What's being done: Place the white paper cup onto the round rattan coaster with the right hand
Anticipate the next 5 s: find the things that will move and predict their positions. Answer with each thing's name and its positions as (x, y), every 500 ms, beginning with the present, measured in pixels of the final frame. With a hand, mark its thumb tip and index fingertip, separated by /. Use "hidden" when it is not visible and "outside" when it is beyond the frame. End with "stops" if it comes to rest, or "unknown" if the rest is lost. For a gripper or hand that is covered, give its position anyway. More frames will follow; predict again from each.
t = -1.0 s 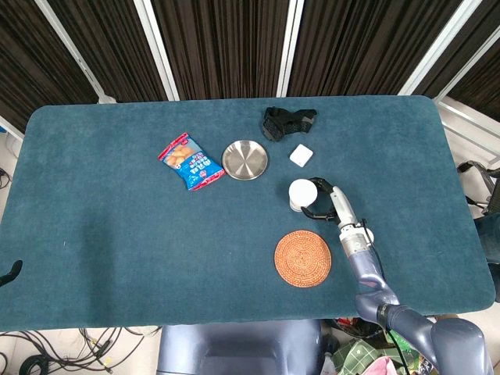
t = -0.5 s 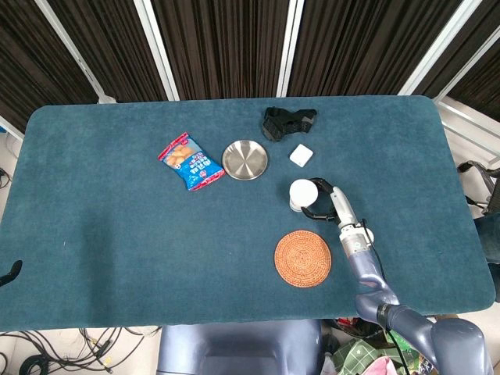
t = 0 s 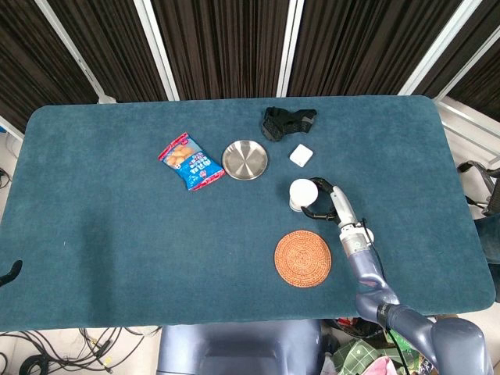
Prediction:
white paper cup: (302, 195) (302, 195) (303, 198) (306, 198) (309, 220) (305, 245) (302, 251) stops
right robot hand: (302, 207)/(307, 180) (298, 211)/(305, 177) (297, 208)/(303, 182) (300, 208)/(304, 183) (304, 233)/(306, 204) (301, 259)/(302, 229) (298, 266)/(298, 232) (298, 273)/(298, 220) (345, 268)/(347, 209) (398, 270)/(400, 212) (408, 280)/(405, 230)

